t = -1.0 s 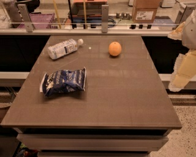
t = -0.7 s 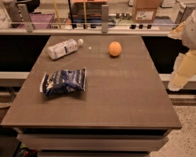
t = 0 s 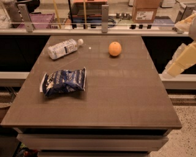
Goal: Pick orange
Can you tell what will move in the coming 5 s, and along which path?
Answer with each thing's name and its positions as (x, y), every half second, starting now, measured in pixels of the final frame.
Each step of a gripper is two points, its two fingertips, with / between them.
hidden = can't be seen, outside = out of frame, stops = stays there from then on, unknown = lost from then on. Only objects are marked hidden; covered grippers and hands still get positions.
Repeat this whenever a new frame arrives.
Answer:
robot gripper: (167, 76)/(165, 74) (160, 67)/(158, 65) (154, 59)/(152, 56) (151, 56)/(149, 53) (137, 52)/(136, 50) (124, 49)/(124, 48) (116, 48)/(116, 47) (112, 49)/(113, 48) (109, 49)/(110, 48) (106, 48)/(107, 47) (103, 48)/(104, 47)

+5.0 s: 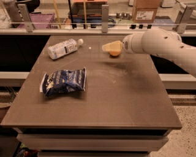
orange: (115, 49) (115, 49) (114, 49) (113, 49) (112, 49) (114, 48) (117, 45) (120, 40) (121, 33) (121, 27) (121, 25)
robot gripper: (103, 48)/(104, 47) (103, 50)/(104, 47) (106, 50)/(107, 47) (106, 50)/(107, 47) (105, 50)/(107, 47) (106, 49)/(108, 46) (110, 46)/(111, 43) (113, 41)/(114, 38) (114, 34)/(115, 32) (114, 29)/(116, 26) (114, 28)/(115, 24)

